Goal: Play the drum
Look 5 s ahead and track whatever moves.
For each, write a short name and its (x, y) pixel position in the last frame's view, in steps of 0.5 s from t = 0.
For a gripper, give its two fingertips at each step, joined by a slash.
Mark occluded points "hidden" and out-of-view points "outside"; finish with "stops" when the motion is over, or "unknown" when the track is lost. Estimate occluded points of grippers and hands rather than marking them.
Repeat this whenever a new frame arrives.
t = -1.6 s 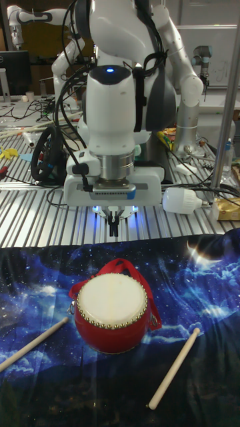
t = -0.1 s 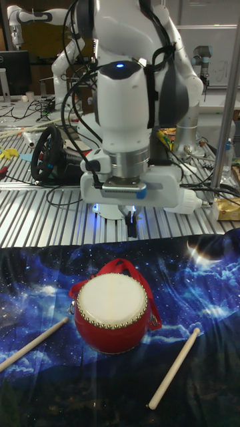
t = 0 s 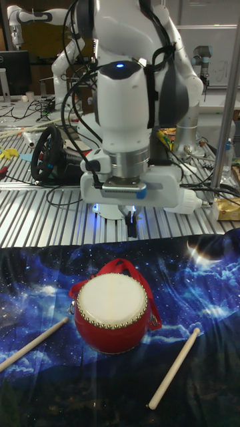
robot gripper: (130, 237)/(135, 237) (141, 244)/(145, 244) (149, 249)/(153, 250) (149, 251)/(153, 252) (149, 252)/(153, 253) (149, 252)/(154, 253) (149, 252)/(154, 253) (149, 252)/(154, 253) (151, 255)/(156, 256) (153, 258)/(157, 259) (156, 262)/(160, 263)

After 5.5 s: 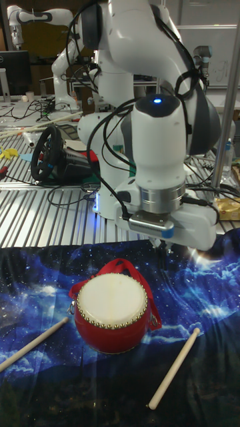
robot gripper: (160, 269)/(165, 270) (169, 288)/(174, 289) (174, 303)/(179, 304) (177, 315)/(183, 317) (177, 326)/(182, 328) (176, 333)/(181, 335) (174, 335)/(179, 337) (173, 336)/(178, 338) (173, 336)/(179, 338) (172, 340)/(178, 343) (171, 346)/(177, 349)

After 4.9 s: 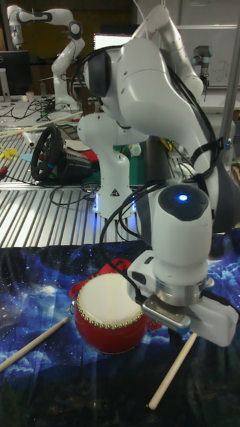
robot gripper: (172, 344)/(177, 346) (170, 355)/(176, 358) (169, 367)/(174, 369) (168, 376)/(172, 379) (165, 379)/(170, 381) (163, 380)/(170, 384) (158, 377)/(176, 386) (154, 374)/(181, 389) (150, 371)/(186, 392) (148, 372)/(188, 394) (148, 374)/(188, 397)

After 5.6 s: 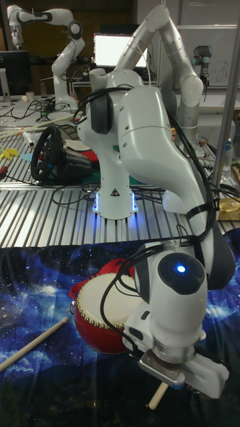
wooden drumstick: (175, 368) (176, 369) (176, 370) (177, 370) (176, 370) (176, 363) (174, 355) (171, 347) (168, 342) stops
robot gripper: (148, 377)/(187, 400) (152, 381)/(182, 397) (158, 385)/(175, 394) (162, 388)/(170, 392) (161, 387)/(170, 392) (161, 380)/(170, 384) (160, 371)/(169, 375) (157, 362)/(166, 367) (154, 357)/(163, 361) stops

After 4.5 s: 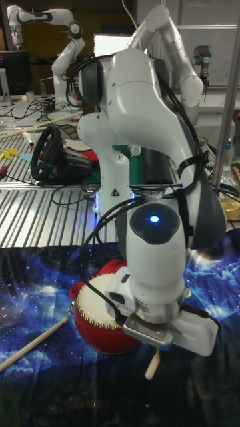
wooden drumstick: (167, 340) (168, 340) (170, 340) (169, 335) (168, 330) (149, 323) (129, 316) (115, 313) (109, 314) (102, 314) (99, 314)
robot gripper: (153, 355)/(162, 359) (153, 356)/(162, 360) (153, 357)/(162, 362) (153, 352)/(161, 357) (152, 347)/(161, 352) (132, 340)/(141, 345) (113, 334)/(122, 339) (99, 331)/(108, 335) (93, 331)/(102, 335) (87, 332)/(96, 336) (84, 332)/(94, 335)

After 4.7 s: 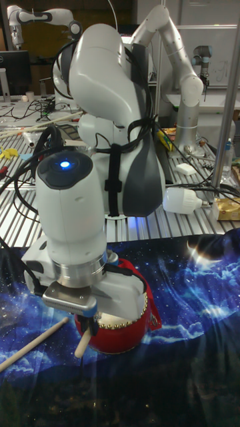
wooden drumstick: (99, 315) (99, 314) (99, 317) (100, 320) (98, 320) (98, 320) (98, 319) (102, 314) (107, 310) (117, 310) (122, 310)
robot gripper: (84, 332)/(94, 336) (83, 331)/(93, 335) (85, 335)/(95, 338) (86, 338)/(96, 341) (82, 337)/(92, 341) (81, 337)/(91, 341) (80, 337)/(90, 341) (86, 332)/(96, 336) (91, 327)/(101, 331) (100, 327)/(110, 331) (104, 328)/(113, 332)

